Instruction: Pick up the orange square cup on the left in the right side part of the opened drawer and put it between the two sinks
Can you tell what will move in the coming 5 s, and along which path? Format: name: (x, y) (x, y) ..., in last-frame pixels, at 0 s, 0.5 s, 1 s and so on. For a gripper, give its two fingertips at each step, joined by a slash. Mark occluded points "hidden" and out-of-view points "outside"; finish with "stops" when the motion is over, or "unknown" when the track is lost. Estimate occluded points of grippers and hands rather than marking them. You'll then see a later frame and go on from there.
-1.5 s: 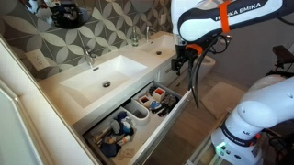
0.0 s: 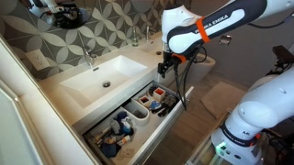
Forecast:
square cup with orange interior: (145, 101) (145, 101) (145, 101) (145, 101) (145, 101) (145, 101) (145, 101) (145, 101) (145, 101) (148, 100) (156, 95)
gripper: (175, 71)/(164, 77) (163, 80)/(152, 84) (154, 87)/(144, 91) (155, 87)/(145, 91) (158, 93)/(148, 98) (157, 95)/(148, 99) (153, 95)/(147, 97) (148, 97)/(147, 98) (148, 98)/(147, 98) (150, 97)/(150, 97) (160, 91)/(159, 91)

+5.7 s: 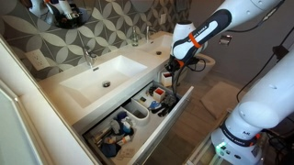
square cup with orange interior: (167, 79) (168, 77) (169, 61) (167, 54) (164, 52) (161, 51) (156, 50) (150, 51) (147, 53) stops
gripper: (172, 75)/(172, 75) (173, 73)/(173, 73) (175, 57)/(174, 57) (173, 51)/(172, 51) (168, 49)/(168, 49) (168, 49)/(167, 49) (162, 47)/(162, 47) (155, 49)/(155, 48) (151, 51)/(151, 51) (153, 50)/(148, 48) (159, 37)/(147, 35)

